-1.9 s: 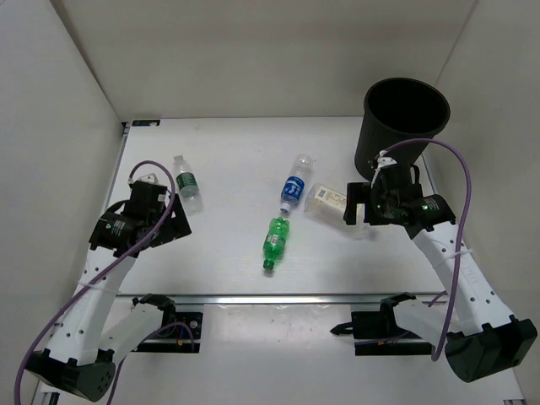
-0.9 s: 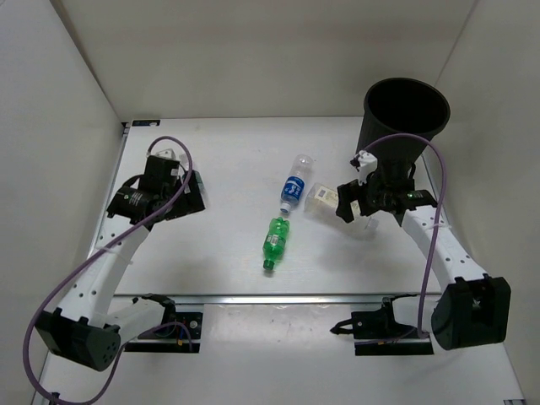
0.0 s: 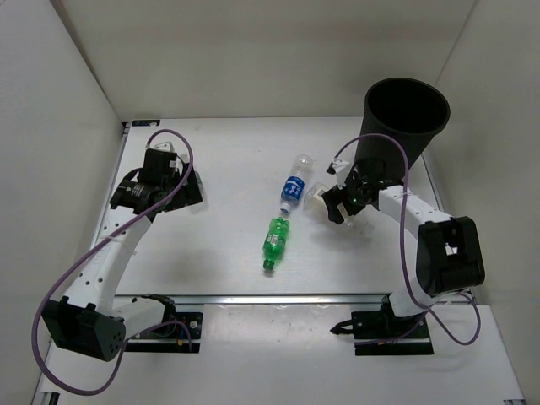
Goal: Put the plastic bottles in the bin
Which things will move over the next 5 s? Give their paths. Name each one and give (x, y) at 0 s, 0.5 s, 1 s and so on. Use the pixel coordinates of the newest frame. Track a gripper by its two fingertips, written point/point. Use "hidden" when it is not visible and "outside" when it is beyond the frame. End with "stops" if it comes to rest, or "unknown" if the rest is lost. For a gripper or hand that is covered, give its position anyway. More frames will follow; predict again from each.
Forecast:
clear square bottle with cream label: (337, 208) (339, 195) (398, 78) (418, 94) (401, 121) (392, 123) stops
clear bottle with blue label: (295, 183) (295, 183) (295, 183) (295, 183) (295, 183) (295, 183) (295, 183) (296, 183) (312, 147) (373, 111) (417, 104)
robot's left gripper: (166, 205)/(197, 196) (166, 206)/(196, 198) (166, 206)/(196, 197) (165, 208)/(195, 198) (165, 205)/(194, 195) (166, 214)/(196, 205) (161, 219)/(191, 209) (167, 201)/(197, 193) (178, 190)/(207, 183) (170, 207)/(198, 197) (178, 175)/(206, 164)
robot's right gripper: (331, 218)/(349, 205) (335, 205)/(352, 192) (392, 92)/(421, 81) (410, 97)/(436, 95) (393, 87)/(427, 81) (287, 157)/(316, 150) (286, 179)/(313, 180) (292, 178)/(311, 181) (293, 159)/(307, 161) (376, 74)/(394, 77) (421, 92)/(439, 97)

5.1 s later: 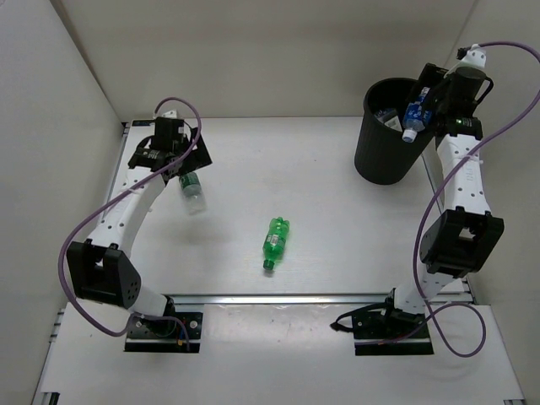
clear bottle with blue label: (419, 107) (413, 126) (411, 126) (411, 126) hidden (411, 126) stops
clear bottle with dark green label: (191, 184) (192, 184) (192, 184) (193, 180) (198, 176) (222, 167) (254, 169) (259, 174) stops
robot's left gripper: (179, 170)/(206, 160) (172, 176)/(200, 165) (175, 193)/(201, 181) (174, 187)/(196, 174) (185, 177)/(200, 168) (219, 164)/(237, 159) (251, 171)/(264, 167) (257, 173)/(267, 170) (258, 174)/(270, 171) (256, 174)/(267, 173) (253, 175)/(268, 173)
robot's right gripper: (418, 89)/(445, 97) (415, 77)/(446, 84) (384, 98)/(420, 97) (368, 119)/(400, 118) (356, 127)/(385, 126) (307, 173)/(322, 166) (278, 207)/(284, 196) (266, 204)/(272, 191) (260, 198)/(264, 189) (257, 197)/(259, 194) (258, 198)/(260, 194)

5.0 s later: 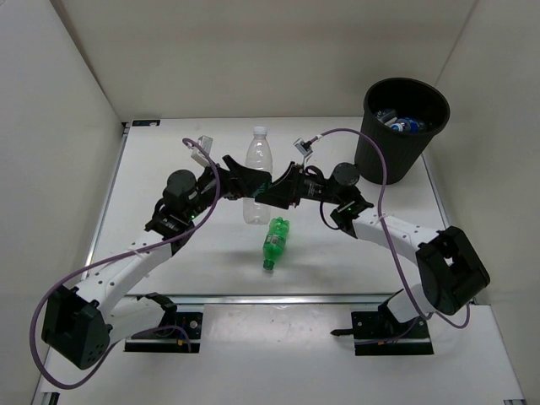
clear bottle with dark green label: (257, 177) (262, 180) (280, 163) (364, 102) (411, 97) (416, 101) stops
green plastic bottle: (275, 243) (275, 243) (275, 243) (275, 243) (275, 243) (275, 243) (275, 243) (272, 243) (281, 214) (297, 182) (305, 188)
robot's left gripper: (253, 175)/(268, 173) (240, 170)/(259, 168) (228, 167)/(247, 163) (211, 167)/(234, 161) (207, 196)/(235, 190) (249, 200)/(275, 203) (262, 215)/(287, 222) (265, 231)/(285, 238) (275, 215)/(291, 218) (294, 171)/(304, 170) (302, 177)/(311, 176)
robot's right gripper: (258, 198)/(259, 194) (275, 189)/(277, 186) (291, 173)/(295, 170) (375, 107)/(385, 106) (413, 97)/(426, 101) (420, 95)/(445, 102) (424, 91)/(454, 94) (381, 134)/(409, 135) (350, 172)/(372, 170) (311, 208)/(318, 201) (299, 200)/(305, 190)

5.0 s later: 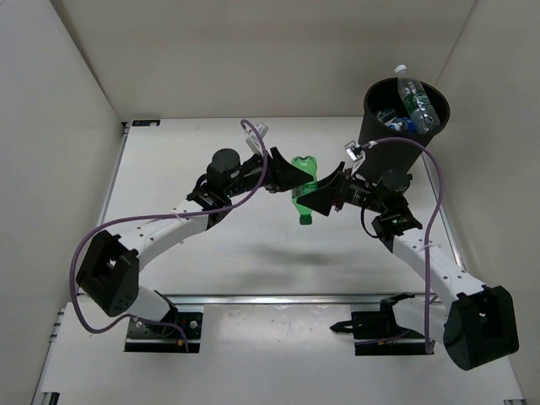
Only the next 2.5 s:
green plastic bottle: (305, 188) (303, 187) (375, 124) (393, 77) (392, 89) (390, 108)
robot's left gripper: (302, 177)/(311, 176) (299, 175)/(313, 175) (237, 169)/(260, 164) (193, 206)/(219, 195) (209, 204)/(235, 197) (206, 199)/(233, 193)
robot's right gripper: (299, 200)/(305, 190) (296, 191)/(300, 186) (361, 133)/(372, 130) (384, 74)/(401, 74) (382, 88)/(398, 88) (387, 66)/(417, 67)

